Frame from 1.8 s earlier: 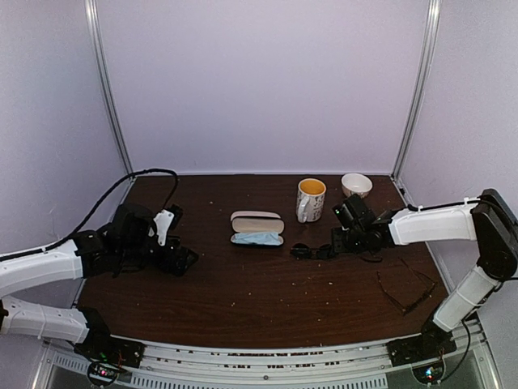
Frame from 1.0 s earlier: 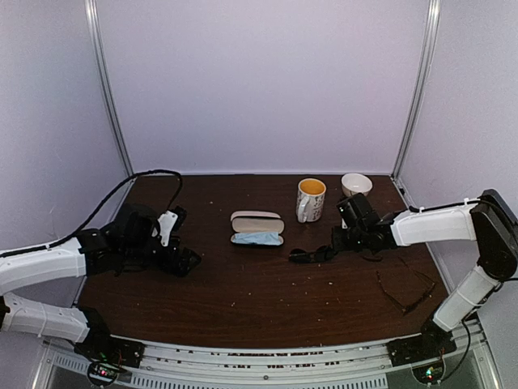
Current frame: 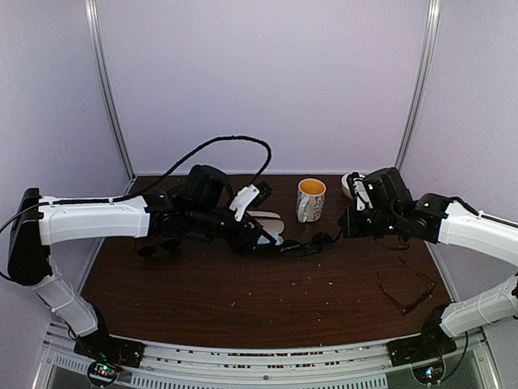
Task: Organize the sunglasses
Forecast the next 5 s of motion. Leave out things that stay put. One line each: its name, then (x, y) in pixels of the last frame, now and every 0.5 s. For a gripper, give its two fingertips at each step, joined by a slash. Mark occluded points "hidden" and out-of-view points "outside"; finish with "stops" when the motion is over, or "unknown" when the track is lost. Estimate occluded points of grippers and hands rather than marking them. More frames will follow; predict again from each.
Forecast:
black sunglasses: (308, 245) (301, 248) (297, 245) (297, 245) (296, 246) (291, 263) (286, 269) (282, 271) stops
robot's left gripper: (262, 230)/(274, 243) (268, 242)/(275, 253) (270, 249)/(273, 255) (271, 251)/(271, 252) (269, 251)/(269, 252) (270, 249)/(270, 249) (268, 251)/(268, 251) (253, 255)/(254, 257) (241, 261)/(243, 263) (234, 263)/(237, 265) (233, 263)/(235, 265)
robot's right gripper: (339, 222)/(340, 222) (333, 226)/(334, 226) (330, 223)/(330, 223) (330, 226)/(330, 226) (317, 228)/(324, 228) (285, 243)/(296, 241) (288, 239)/(299, 237) (294, 272)/(311, 265) (274, 268)/(284, 260) (276, 275)/(282, 269) (279, 273)/(280, 272)

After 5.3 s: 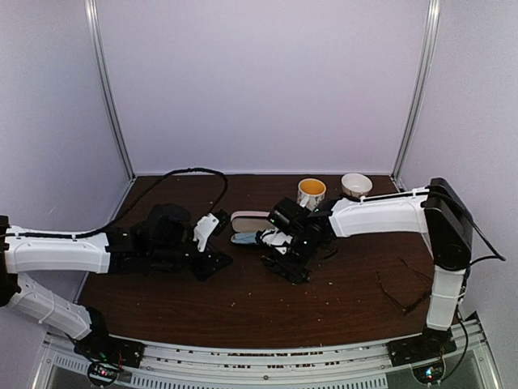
black sunglasses: (286, 269) (282, 249) (271, 243) (263, 240) (257, 239) (256, 241) (256, 244) (255, 242) stops
robot's left gripper: (228, 257)/(232, 261) (210, 248)/(232, 266) (206, 249)/(227, 267) (205, 250)/(227, 268) (206, 253)/(228, 270) (206, 251)/(227, 268) (204, 248)/(225, 265) (204, 249)/(225, 265) (204, 249)/(226, 265) stops
robot's right gripper: (284, 269)/(285, 268) (279, 249)/(279, 247) (261, 233)/(261, 231) (254, 229)/(254, 228) (257, 236)/(257, 234) (256, 244)/(256, 242) (255, 245)/(255, 242) (254, 248)/(255, 238) (253, 227)/(256, 214) (257, 203)/(262, 190) (256, 227)/(259, 215)

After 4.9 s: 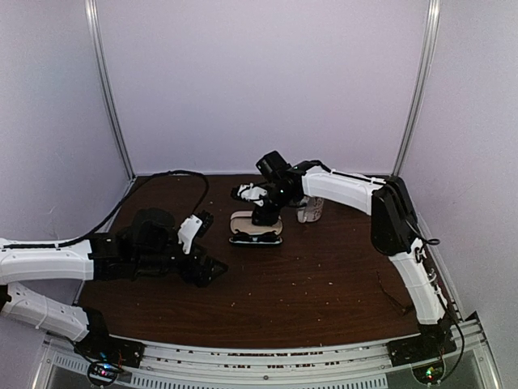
black sunglasses: (255, 238) (256, 241) (259, 245) (259, 255) (260, 264) stops
black glasses case with beige lining: (256, 232) (258, 235) (261, 240) (262, 250) (264, 261) (264, 261) (264, 261) (264, 261) (264, 261) (264, 261) (261, 265)
robot's left gripper: (206, 252)/(227, 267) (207, 255)/(228, 270) (208, 255)/(229, 270) (208, 258)/(228, 272) (209, 260)/(229, 273) (212, 267)/(231, 279) (219, 273)/(232, 278) (227, 273)/(235, 276) (234, 274)/(240, 276) (242, 270)/(246, 271) (241, 272)/(245, 274)
robot's right gripper: (255, 222)/(259, 211) (256, 220)/(257, 217) (260, 227)/(261, 225) (267, 241)/(269, 239) (273, 256)/(278, 252) (268, 255)/(278, 250) (279, 234)/(287, 229) (286, 247)/(290, 244) (284, 252)/(286, 250) (280, 257)/(282, 256) (275, 258)/(276, 257)

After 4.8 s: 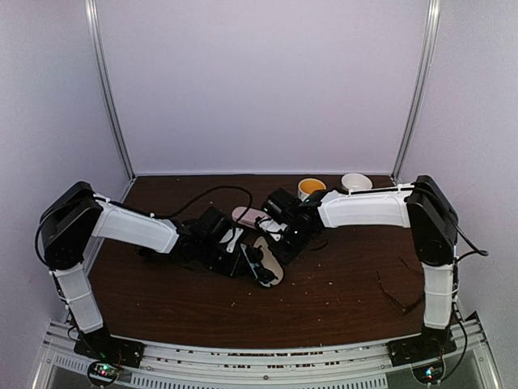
black glasses case with beige lining: (263, 263) (258, 269) (257, 273) (259, 274) (259, 273) (259, 274) (254, 272) (236, 261) (213, 244) (207, 240) (206, 240)
robot's left gripper: (243, 271)/(247, 273) (241, 273)/(245, 274) (243, 271)/(247, 272) (235, 265)/(245, 268) (237, 261)/(260, 273) (247, 264)/(273, 281) (247, 275)/(264, 287) (225, 264)/(243, 274) (197, 245)/(216, 251) (171, 212)/(201, 221) (111, 204)/(143, 209)
robot's right gripper: (279, 258)/(280, 257) (260, 262)/(261, 261) (249, 271)/(250, 270) (272, 259)/(275, 257) (301, 239)/(319, 230) (310, 249)/(336, 237) (314, 250)/(339, 238) (315, 245)/(341, 234) (315, 242)/(341, 231) (345, 215)/(373, 210) (389, 215)/(418, 217)

